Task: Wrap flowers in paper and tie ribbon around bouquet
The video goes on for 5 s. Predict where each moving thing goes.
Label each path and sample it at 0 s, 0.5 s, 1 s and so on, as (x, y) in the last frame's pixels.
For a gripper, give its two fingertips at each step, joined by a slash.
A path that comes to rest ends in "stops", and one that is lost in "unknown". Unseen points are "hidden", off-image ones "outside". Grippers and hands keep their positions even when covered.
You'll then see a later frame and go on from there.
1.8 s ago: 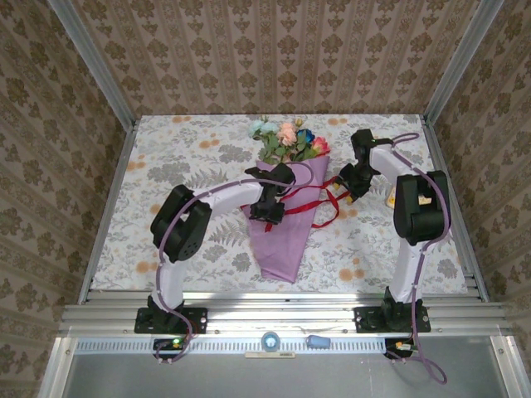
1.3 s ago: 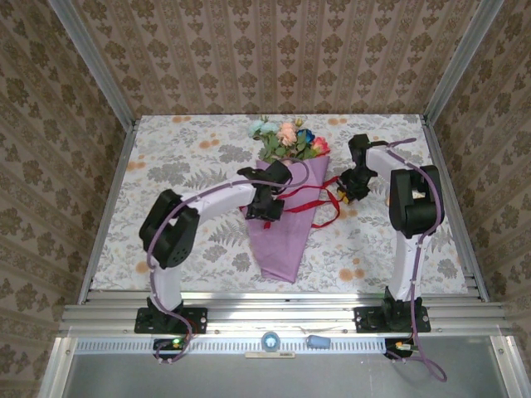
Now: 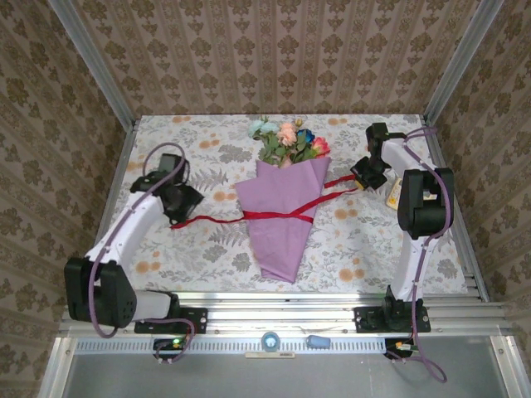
red ribbon: (277, 211) (286, 210) (291, 210) (291, 211) (290, 213) (290, 213) (290, 213) (285, 210) (284, 209) (287, 210) (291, 211)
robot's left gripper: (188, 214)/(197, 202) (233, 230)/(235, 217) (239, 226)/(239, 225) (239, 226)/(239, 225) (239, 226)/(239, 225) (239, 226)/(239, 225) (238, 225)/(238, 225) (223, 212)/(223, 211) (218, 215)/(218, 214) (239, 223)/(241, 208) (251, 222)/(252, 213)
robot's right gripper: (360, 186)/(361, 186) (360, 190)/(360, 190) (356, 189)/(362, 195) (320, 191)/(327, 200) (312, 200)/(318, 209) (311, 203)/(316, 210) (317, 206)/(318, 206) (337, 198)/(337, 198) (351, 205)/(351, 205) stops

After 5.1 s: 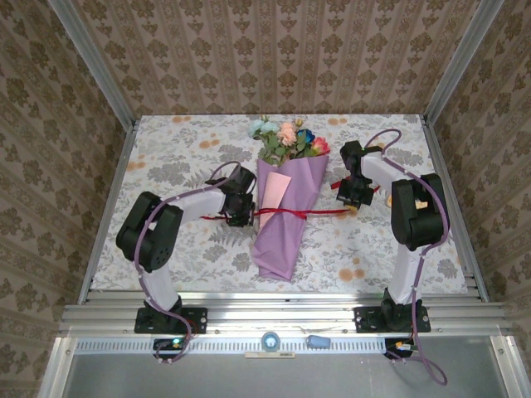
red ribbon: (291, 211) (297, 211) (298, 211) (295, 210) (291, 210) (287, 209) (283, 208) (280, 207) (280, 208) (281, 209) (284, 211)
robot's left gripper: (251, 221)/(252, 214) (259, 212)/(260, 211) (260, 212)/(260, 211) (260, 212)/(260, 211) (260, 212)/(260, 211) (248, 205)/(248, 204) (219, 199)/(219, 198) (213, 200)/(213, 200) (210, 204)/(210, 203) stops
robot's right gripper: (352, 207)/(352, 207) (348, 204)/(359, 209) (330, 206)/(336, 218) (320, 208)/(322, 223) (317, 217)/(317, 223) (332, 211)/(332, 212) (354, 214)/(354, 214) (363, 216)/(363, 216) stops

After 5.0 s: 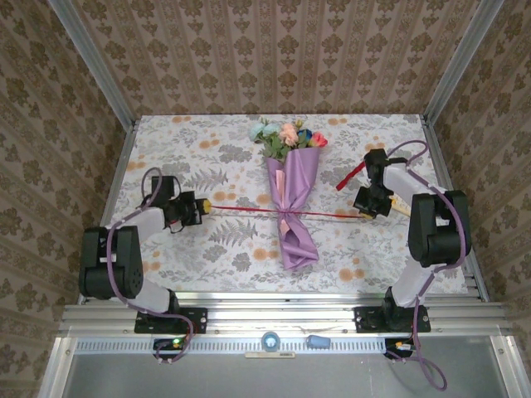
red ribbon: (284, 211) (295, 214) (304, 215) (312, 215) (318, 216) (318, 216) (318, 214) (297, 206) (276, 199) (255, 206) (255, 212)
robot's left gripper: (208, 205)/(208, 205) (234, 204)/(234, 203) (254, 191)/(254, 190) (269, 180)/(269, 180) (281, 191)/(281, 190) (282, 194)/(282, 193) (281, 195)/(281, 195) (287, 204)/(287, 203) (288, 208)/(289, 207) (290, 211)/(291, 211) (294, 214)/(294, 213)
robot's right gripper: (367, 216)/(367, 216) (366, 233)/(372, 236) (363, 215)/(376, 221) (357, 177)/(369, 184) (351, 173)/(360, 180) (353, 175)/(354, 175) (347, 156)/(347, 156) (277, 146)/(277, 146) (228, 128)/(229, 129) (188, 188)/(188, 188) (191, 200)/(192, 200)

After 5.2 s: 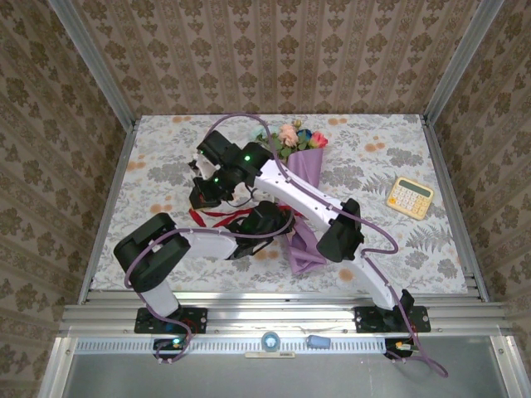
red ribbon: (255, 215) (258, 218) (260, 220) (260, 219) (259, 218) (259, 216) (261, 215) (267, 213) (273, 211) (269, 210) (265, 210)
robot's left gripper: (292, 215)/(293, 214) (292, 215)/(293, 215) (283, 197)/(283, 197) (263, 185)/(263, 184) (251, 184)/(251, 183) (249, 181)/(249, 180) (249, 182)/(249, 181) (249, 182)/(249, 181) (253, 184)/(253, 183) (263, 186)/(263, 186) (270, 188)/(270, 187)
robot's right gripper: (193, 209)/(194, 209) (201, 193)/(213, 194) (280, 135)/(293, 139) (271, 216)/(284, 216) (233, 226)/(249, 225) (233, 222)/(247, 223) (244, 221)/(244, 221) (250, 224)/(251, 224) (244, 196)/(244, 196) (227, 192)/(227, 192) (213, 199)/(214, 199)

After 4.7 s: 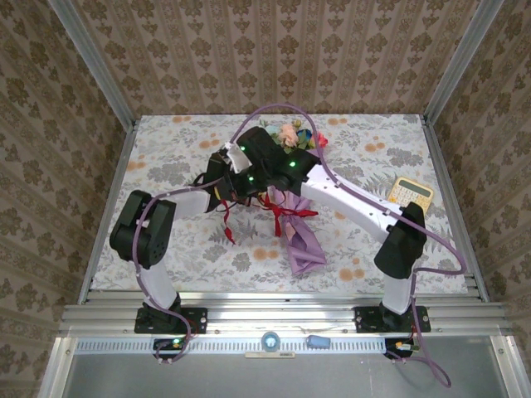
red ribbon: (266, 210) (264, 211) (262, 220) (277, 221) (290, 218) (300, 216) (306, 216) (310, 218) stops
robot's left gripper: (266, 186)/(267, 185) (272, 190)/(272, 190) (274, 197)/(274, 197) (273, 200)/(274, 199) (278, 199)/(278, 198) (281, 198)/(281, 198) (282, 191)/(282, 190) (288, 188)/(288, 187) (285, 190)/(286, 189) stops
robot's right gripper: (218, 194)/(218, 194) (211, 199)/(211, 199) (212, 207)/(212, 207) (284, 192)/(284, 192) (333, 197)/(333, 197) (351, 195)/(351, 195) (359, 195)/(360, 195) (349, 205)/(359, 208) (296, 206)/(300, 210) (288, 208)/(292, 213) (289, 210)/(293, 216)

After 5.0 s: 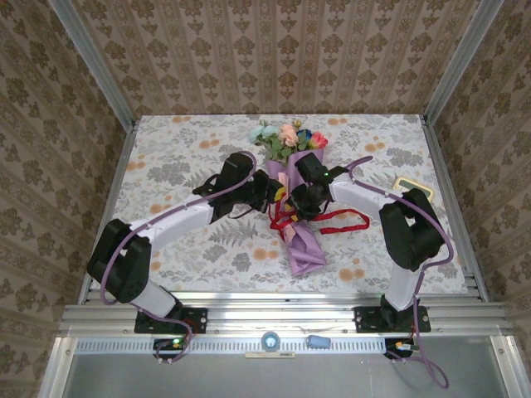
robot's left gripper: (284, 190)/(284, 189) (285, 191)/(286, 191) (285, 192)/(285, 192) (283, 196)/(283, 195) (272, 214)/(275, 203) (261, 227)/(265, 210) (277, 230)/(280, 213) (278, 225)/(279, 215) (278, 222)/(278, 215) (278, 217)/(278, 216) (278, 215)/(278, 214)
robot's right gripper: (289, 210)/(293, 216) (288, 210)/(292, 216) (289, 204)/(289, 204) (293, 208)/(293, 209) (294, 212)/(294, 212) (294, 213)/(294, 213) (294, 216)/(294, 216) (294, 218)/(294, 219) (294, 219)/(294, 219) (294, 222)/(294, 222) (293, 210)/(296, 216)

